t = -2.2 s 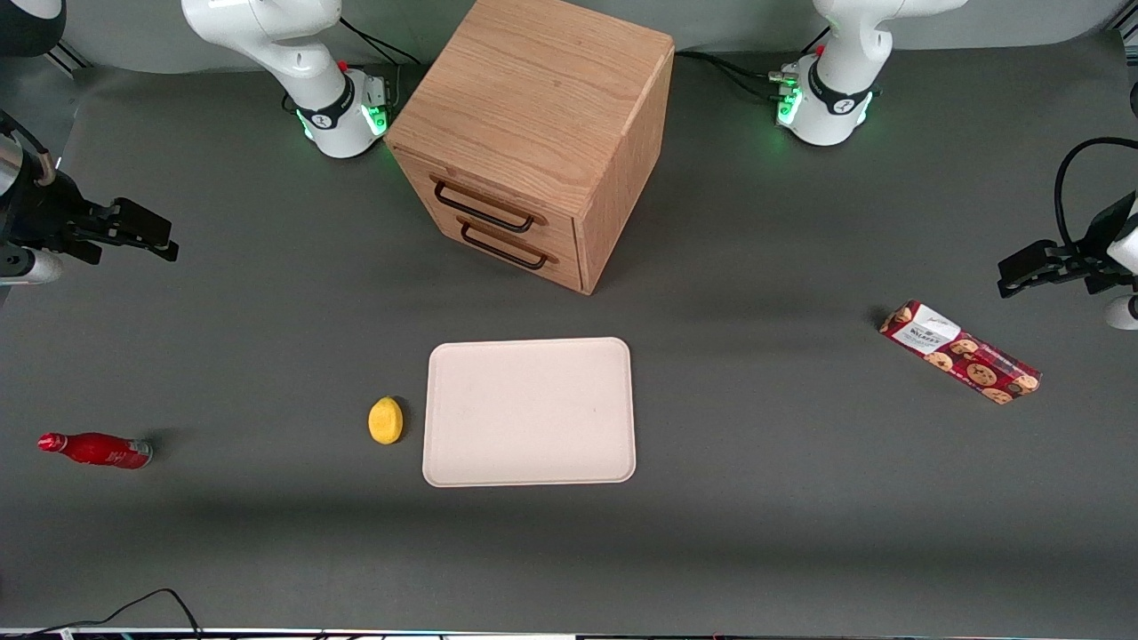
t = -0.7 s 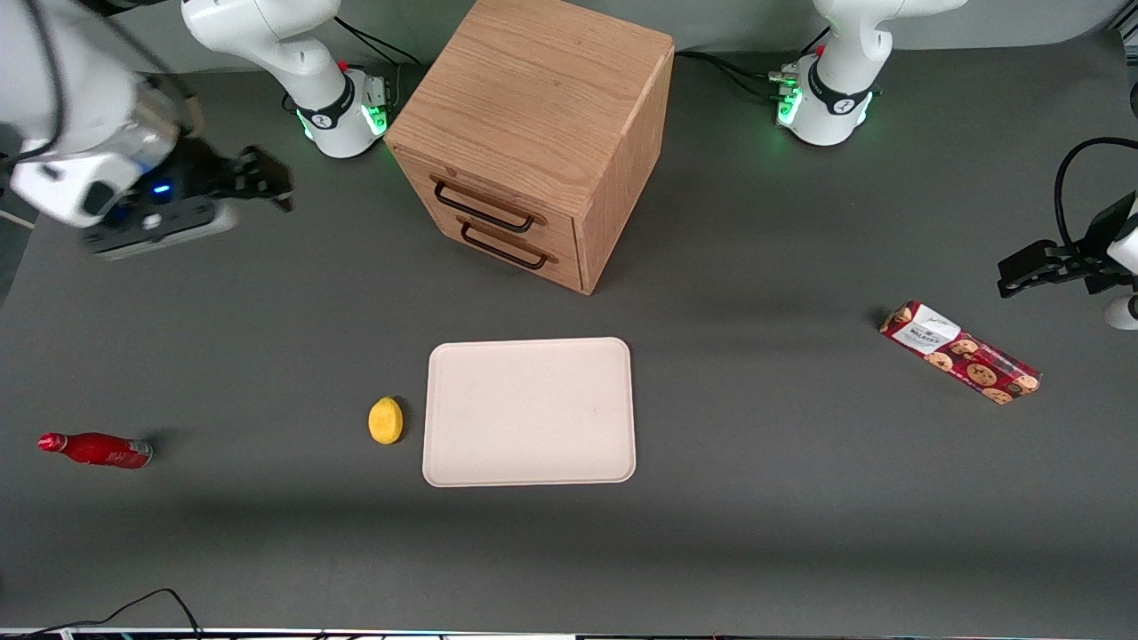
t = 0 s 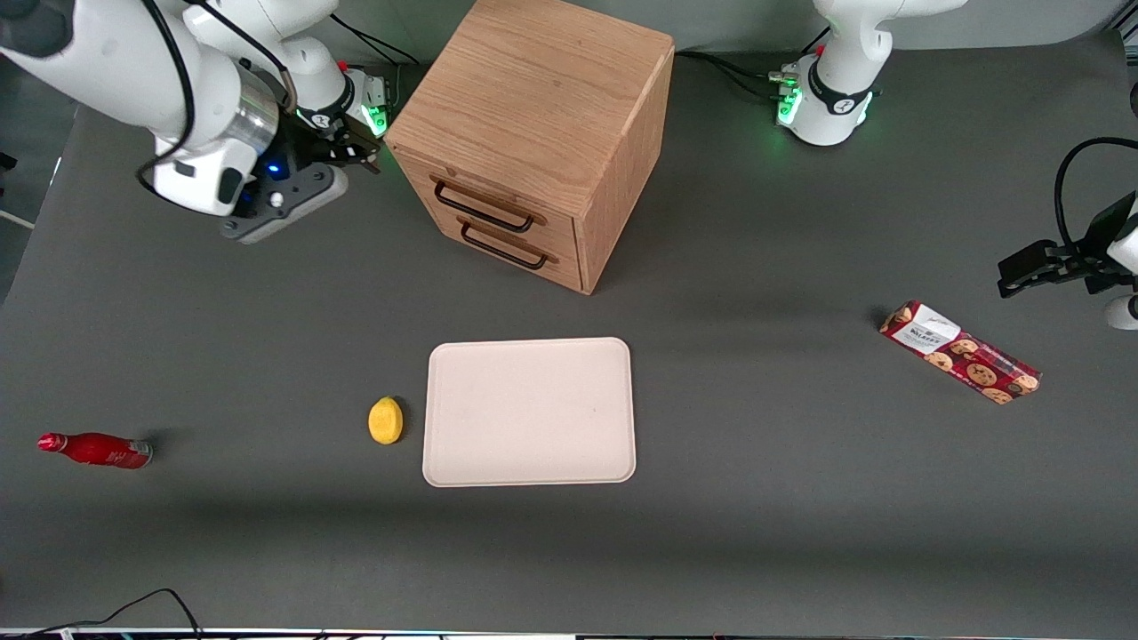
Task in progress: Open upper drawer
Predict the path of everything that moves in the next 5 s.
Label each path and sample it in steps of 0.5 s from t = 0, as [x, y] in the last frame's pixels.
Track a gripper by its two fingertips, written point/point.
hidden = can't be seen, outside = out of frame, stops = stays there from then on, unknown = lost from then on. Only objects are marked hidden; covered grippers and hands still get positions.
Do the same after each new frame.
upper wooden drawer: [526, 135] [526, 135] [526, 135] [526, 135] [526, 135] [526, 135] [526, 136] [525, 136] [521, 143] [513, 158] [505, 173]
gripper: [314, 202]/[373, 169] [365, 242]/[403, 191] [427, 262]/[459, 213] [457, 258]/[486, 211] [462, 251]/[490, 206] [460, 251]/[488, 207] [460, 253]/[488, 210] [461, 255]/[488, 212] [458, 264]/[486, 221] [451, 286]/[479, 242] [446, 302]/[471, 257]

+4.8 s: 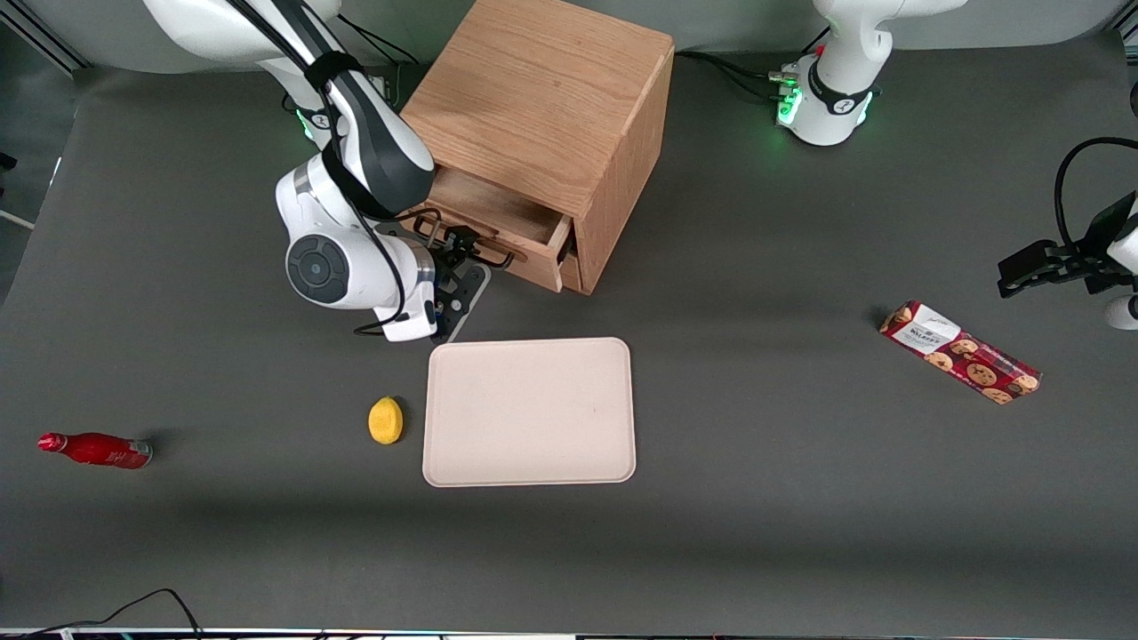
upper wooden drawer: [509, 167] [498, 184] [488, 205] [478, 222] [467, 239] [460, 252] [456, 257] [455, 260] stops
gripper: [448, 297]/[474, 252] [436, 314]/[461, 268] [417, 335]/[443, 289] [403, 357]/[428, 310] [394, 373]/[418, 326] [384, 389]/[409, 341] [382, 393]/[407, 345] [380, 395]/[405, 347] [362, 383]/[388, 331] [295, 329]/[335, 278] [224, 273]/[286, 249]

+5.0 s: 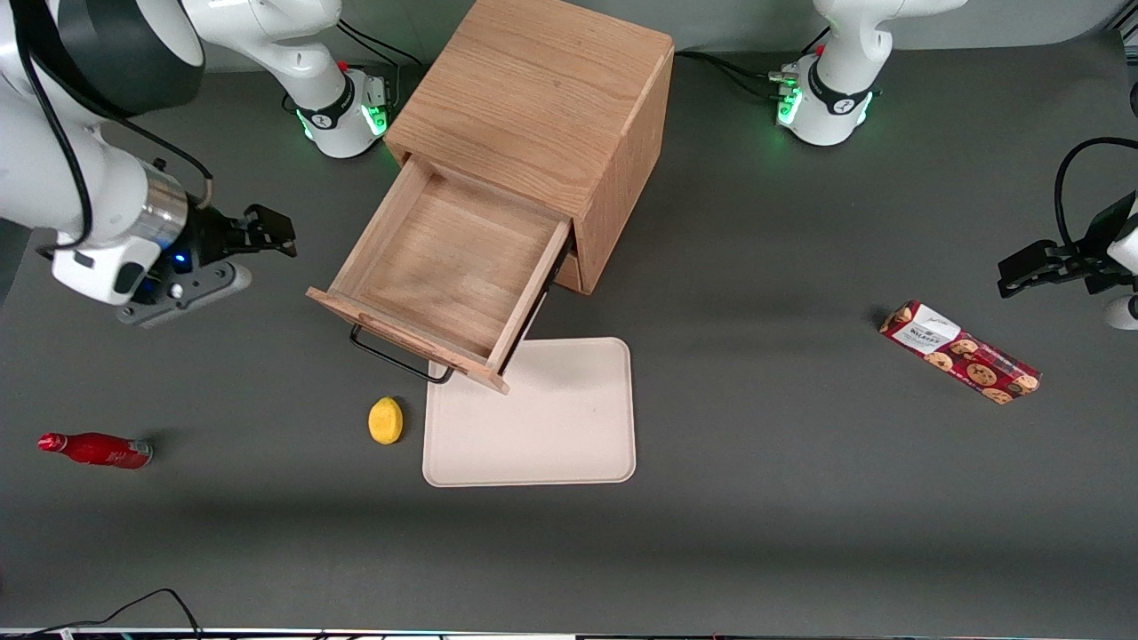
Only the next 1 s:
gripper: [229, 276]/[290, 251] [155, 247]/[219, 233] [116, 230]/[182, 221]

